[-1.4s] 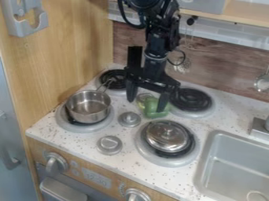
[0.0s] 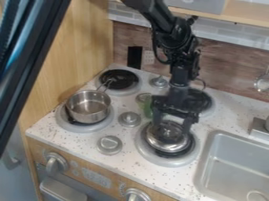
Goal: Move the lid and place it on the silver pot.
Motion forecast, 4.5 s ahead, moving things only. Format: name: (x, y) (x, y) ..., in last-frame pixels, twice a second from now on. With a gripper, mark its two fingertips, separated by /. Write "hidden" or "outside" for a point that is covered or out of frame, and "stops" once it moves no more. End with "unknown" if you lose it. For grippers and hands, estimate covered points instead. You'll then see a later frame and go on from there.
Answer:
silver pot lid: (167, 136) (167, 136) (167, 136) (170, 119) (133, 103) (102, 99) (91, 102) stops
black robot gripper: (156, 129)/(184, 136) (155, 129)/(178, 137) (162, 133)/(171, 136) (164, 115)/(175, 117) (126, 97)/(137, 99) (97, 94)/(107, 95) (87, 98)/(96, 99) (88, 99)/(98, 101) (88, 99)/(98, 101) (82, 99)/(98, 100)

